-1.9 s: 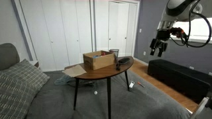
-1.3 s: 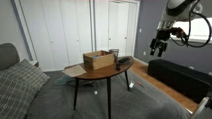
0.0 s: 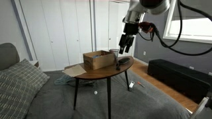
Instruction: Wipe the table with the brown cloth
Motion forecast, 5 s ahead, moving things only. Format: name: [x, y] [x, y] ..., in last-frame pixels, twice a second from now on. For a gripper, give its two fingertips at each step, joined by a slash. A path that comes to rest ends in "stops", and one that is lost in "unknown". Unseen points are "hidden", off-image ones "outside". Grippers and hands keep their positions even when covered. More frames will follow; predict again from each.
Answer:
gripper: [126, 52]/[121, 54] [105, 53]/[99, 56] [104, 53]/[98, 56] [101, 52]/[94, 55] [91, 58]/[81, 63] [84, 63]/[73, 68] [82, 65]/[72, 69] [81, 68]/[70, 73] [78, 70]/[71, 73] [76, 71]/[75, 71] [79, 73]/[79, 74]

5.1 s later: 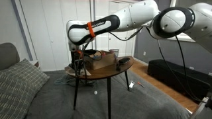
brown cloth: [78, 72] [81, 71] [75, 73] [83, 72] [83, 70] [82, 71] [87, 73] [97, 72] [102, 71] [103, 70] [104, 69]
gripper: [80, 74]/[80, 74] [84, 73]/[84, 73] [77, 76]/[77, 76] [84, 75]/[84, 75] [87, 72]/[87, 72] [82, 74]/[82, 74] [88, 75]/[88, 75] [99, 75]/[99, 75] [105, 73]/[105, 73] [108, 70]/[108, 70] [106, 70]/[106, 70]

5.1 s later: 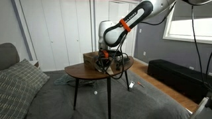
brown cloth: [104, 69] [94, 72] [93, 73] [101, 70] [104, 70] [106, 71] [99, 76] [88, 78] [78, 73] [78, 70] [79, 69]
gripper: [104, 71]/[103, 71] [94, 75]/[94, 75] [94, 76]/[94, 76] [102, 73]/[102, 73] [107, 71]/[107, 72] [108, 73]/[107, 73] [100, 80]/[100, 80] [89, 81]/[89, 82] [80, 75]/[80, 75] [81, 71]/[81, 71] [82, 68]/[80, 69]

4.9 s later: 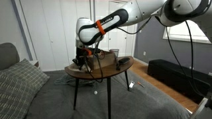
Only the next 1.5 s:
gripper: [81, 69]/[81, 69] [83, 65]/[77, 67] [88, 59]/[78, 61] [94, 46]/[84, 48]

